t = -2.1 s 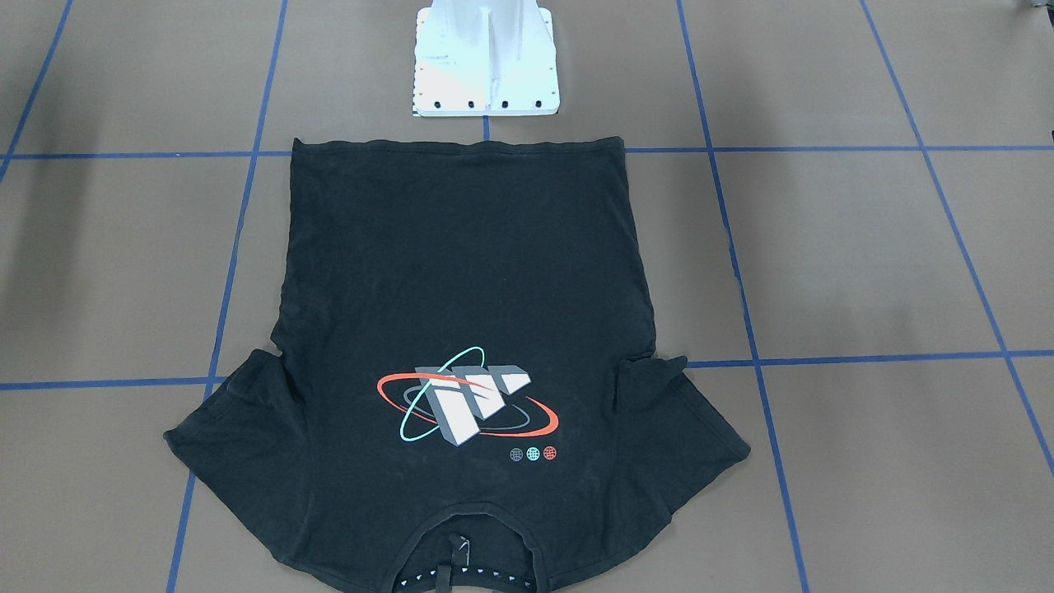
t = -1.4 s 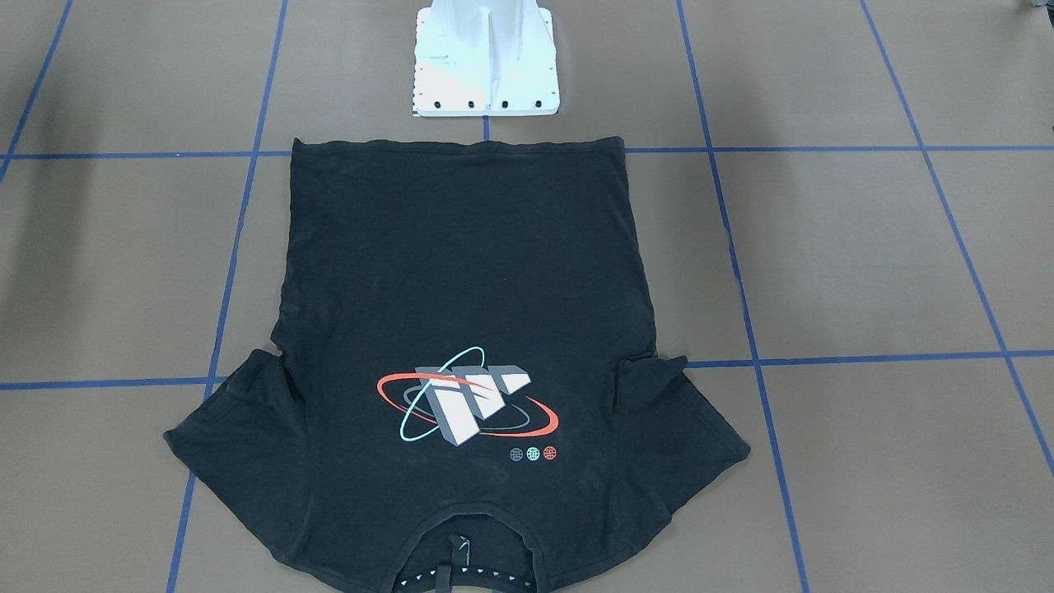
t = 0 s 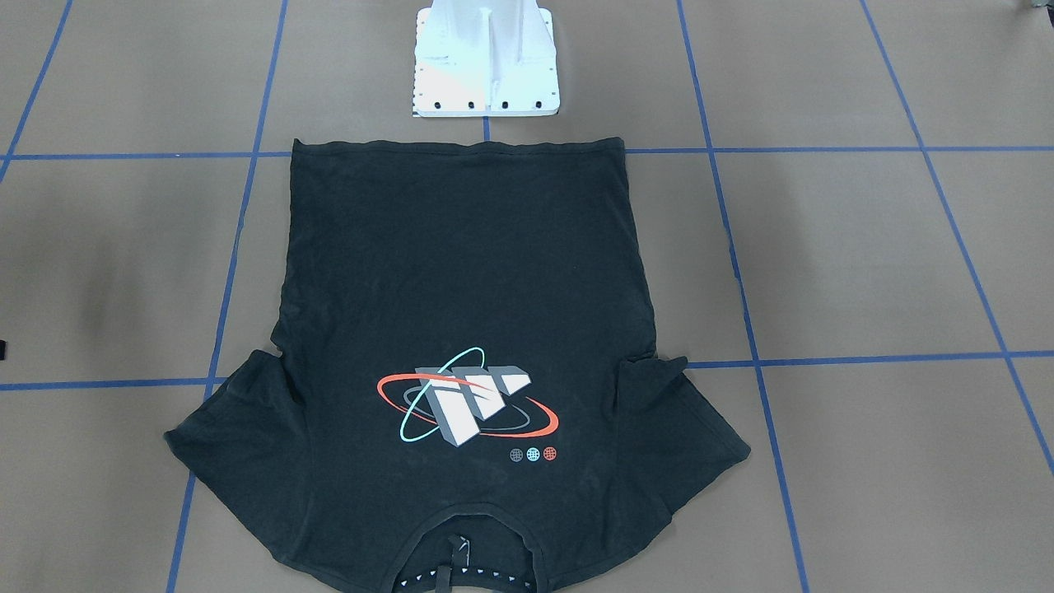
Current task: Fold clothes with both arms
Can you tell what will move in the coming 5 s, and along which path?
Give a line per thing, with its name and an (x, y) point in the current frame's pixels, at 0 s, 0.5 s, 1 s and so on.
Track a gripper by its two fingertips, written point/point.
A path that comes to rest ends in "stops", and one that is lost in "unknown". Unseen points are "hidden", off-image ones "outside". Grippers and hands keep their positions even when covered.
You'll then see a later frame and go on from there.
black printed T-shirt: (461, 376) (461, 376) (461, 376) (461, 376) (461, 376) (464, 375) (470, 374) (475, 373) (479, 372) stops
robot's left gripper: outside outside/(1028, 307) outside/(1019, 308) stops
robot's right gripper: (1, 352)/outside (108, 421)/(34, 436) (173, 441)/(109, 451) (195, 441)/(141, 449) (197, 440)/(155, 447) (182, 442)/(173, 443) (183, 452)/(182, 453) (246, 465)/(245, 465) (336, 465)/(335, 465) (380, 454)/(379, 454) (395, 458)/(394, 459)

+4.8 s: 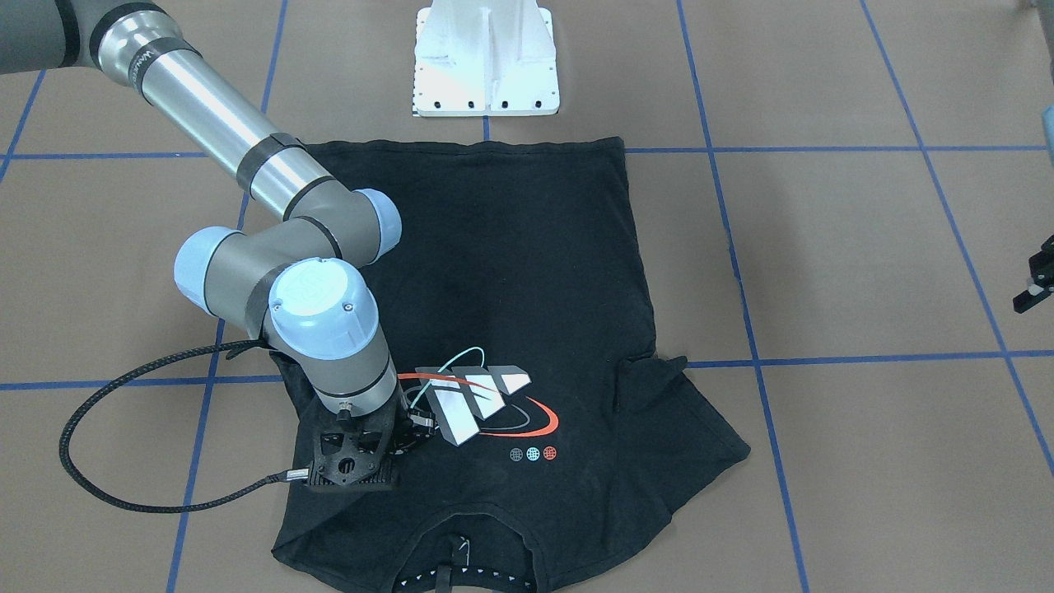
robot's left gripper: outside/(1018, 309) outside/(1017, 310) (1016, 359)/(947, 319) (914, 414)/(849, 386) (820, 453)/(757, 434) (776, 462)/(719, 449) (761, 464)/(724, 456) (759, 463)/(727, 456) (746, 461)/(738, 459) (742, 460)/(740, 459) (724, 462)/(724, 462)
robot's right gripper: (392, 456)/(391, 457) (410, 459)/(391, 459) (432, 449)/(369, 449) (354, 399)/(281, 405) (212, 344)/(138, 358) (162, 326)/(87, 342) stops

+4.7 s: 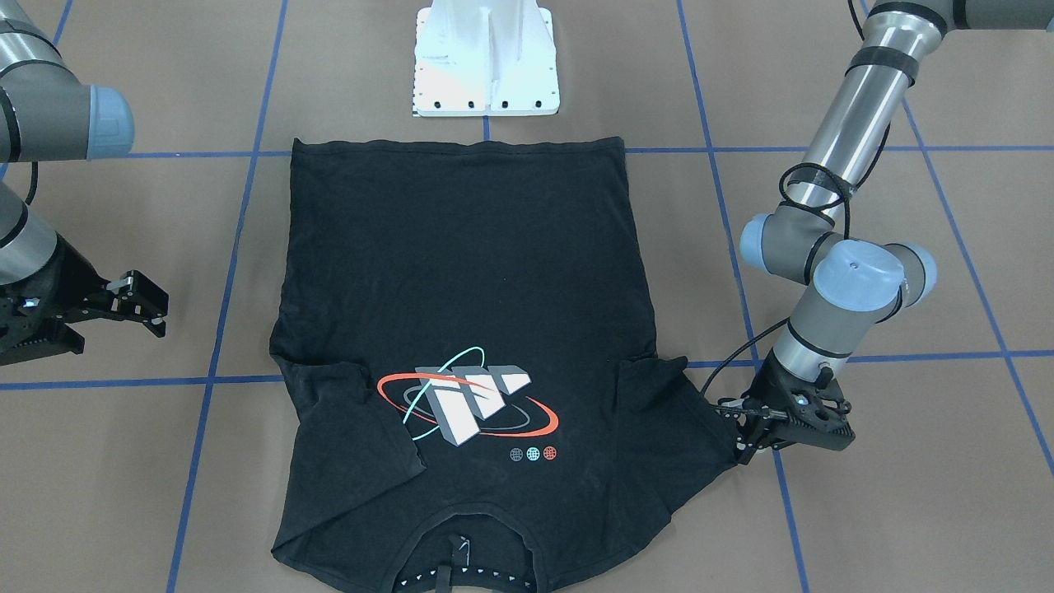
black printed T-shirt: (484, 371) (474, 368) (466, 365) stops
robot's left gripper: (739, 459)/(738, 459) (702, 467)/(701, 466) (615, 450)/(614, 450) (543, 421)/(542, 421) (534, 433)/(533, 433) (550, 430)/(512, 429) (597, 372)/(537, 361) (656, 279)/(604, 264) (661, 200)/(614, 186) (643, 163)/(600, 153) (628, 150)/(595, 143)
robot's right gripper: (161, 331)/(86, 347) (162, 332)/(87, 347) (163, 332)/(88, 347) (164, 332)/(88, 347) (164, 332)/(89, 347) (165, 332)/(90, 346) (200, 304)/(131, 313) (252, 221)/(190, 227) (297, 152)/(241, 152) (317, 127)/(264, 127) (319, 124)/(266, 124)

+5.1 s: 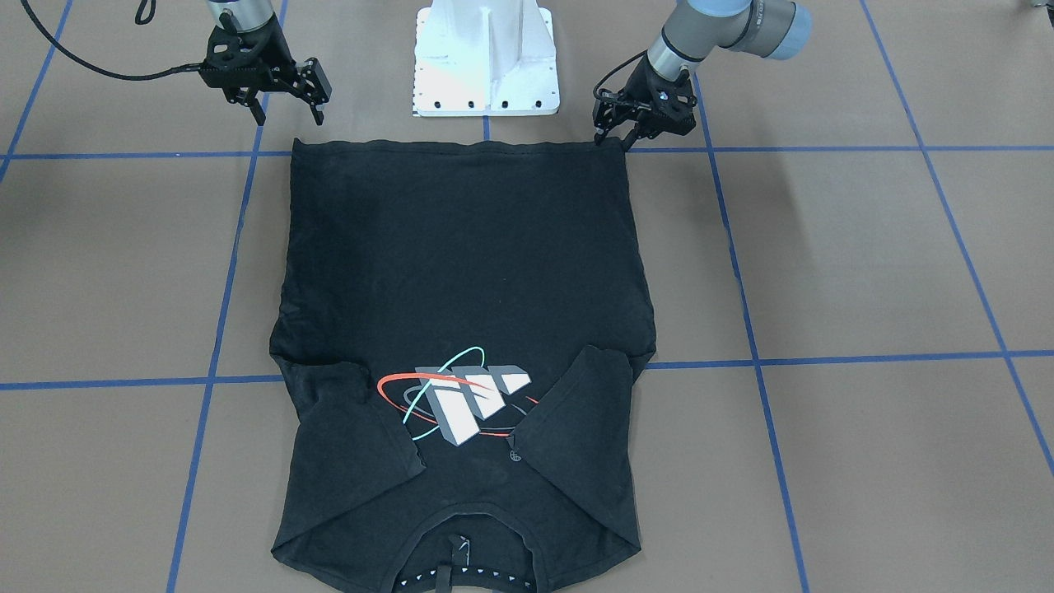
black printed T-shirt: (463, 364) (463, 364) (463, 364) (463, 364) (463, 364) (463, 364) (463, 363) (463, 362) (463, 362) (466, 343) (475, 296)
robot's left gripper: (623, 149)/(597, 143) (624, 148)/(598, 142) (621, 148)/(605, 144) (615, 144)/(614, 144) (613, 141)/(612, 141) (610, 139)/(609, 139) (606, 134)/(605, 134) (605, 132)/(604, 131) (604, 131)/(603, 130) (603, 124)/(602, 124) (610, 79)/(609, 78)
robot's right gripper: (319, 124)/(266, 124) (319, 124)/(266, 124) (319, 124)/(266, 125) (318, 124)/(265, 125) (316, 127)/(263, 127) (322, 144)/(272, 146) (314, 151)/(271, 155) (309, 150)/(287, 152) (308, 148)/(292, 149) (301, 139)/(300, 139) (308, 104)/(307, 104)

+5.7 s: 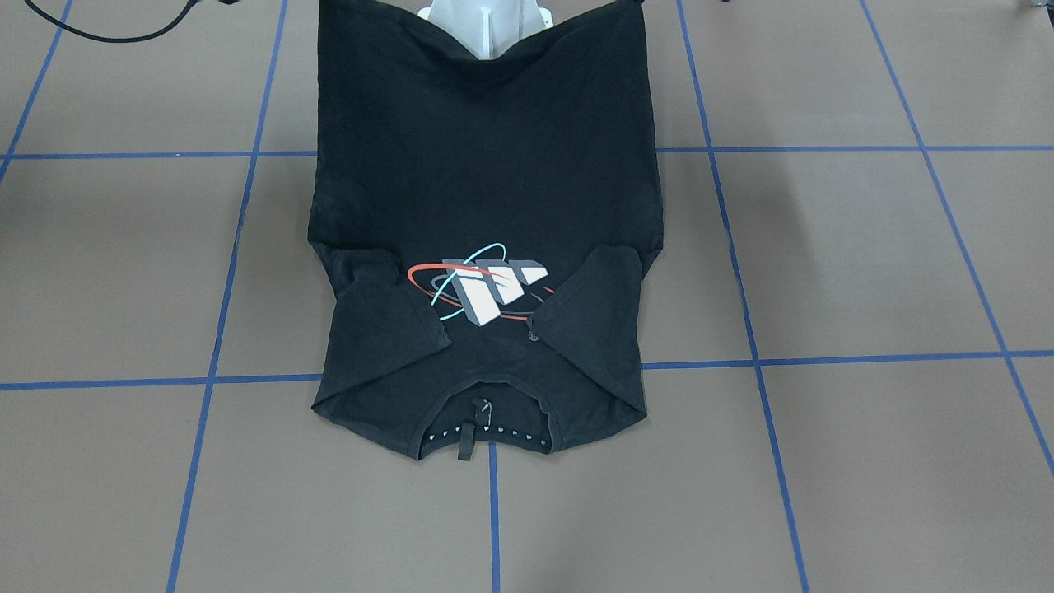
black printed T-shirt: (486, 232) (484, 247) (481, 261) (479, 276) (479, 294) (478, 312) (479, 322) (481, 325) stops
robot's left gripper: (637, 1)/(635, 0) (646, 3)/(645, 2) (645, 66)/(644, 66) (653, 112)/(652, 112) (660, 171)/(659, 171) (665, 250)/(663, 250) (656, 318)/(654, 318) (662, 374)/(661, 374) (667, 391)/(665, 391) stops
robot's right gripper: outside (304, 3)/(303, 4) (258, 55)/(257, 55) (251, 117)/(250, 117) (268, 173)/(267, 173) (274, 250)/(273, 250) (285, 316)/(283, 316) (286, 351)/(285, 351) (281, 360)/(280, 360) (273, 363)/(271, 363) (263, 368)/(261, 368)

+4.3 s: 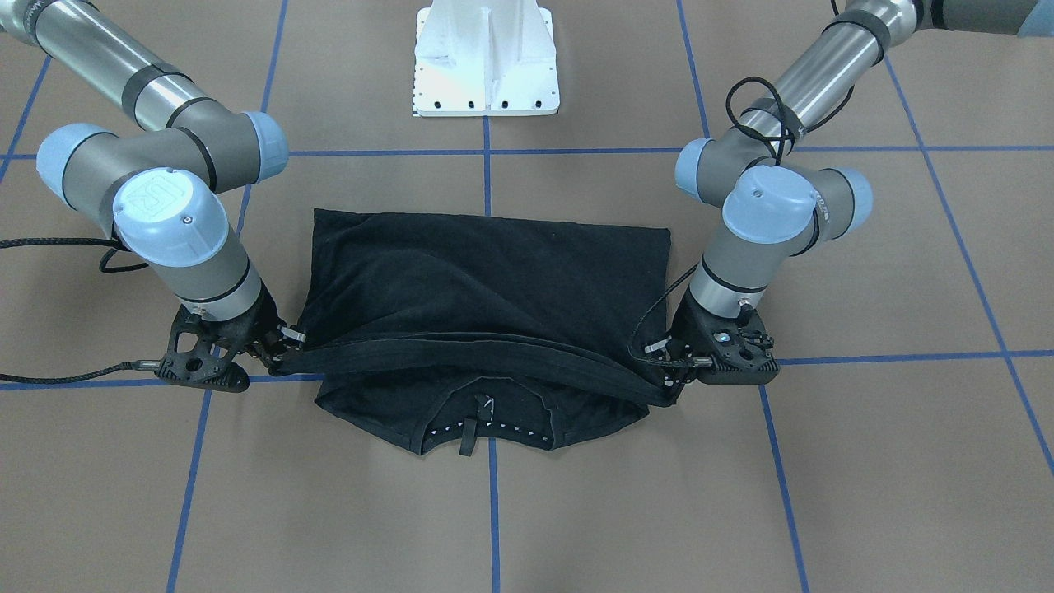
robot's left gripper: (670, 394)/(668, 394) (672, 395)/(671, 395) (678, 398)/(675, 398) (703, 401)/(667, 397) (740, 348)/(681, 334) (710, 267)/(661, 248) (678, 236)/(635, 220) (670, 236)/(635, 224) (669, 238)/(635, 225) (664, 238)/(636, 228) (649, 234)/(648, 234)
robot's right gripper: (277, 362)/(275, 362) (267, 366)/(265, 366) (258, 371)/(257, 371) (262, 378)/(234, 376) (281, 366)/(215, 363) (289, 351)/(220, 349) (295, 346)/(227, 345) stops

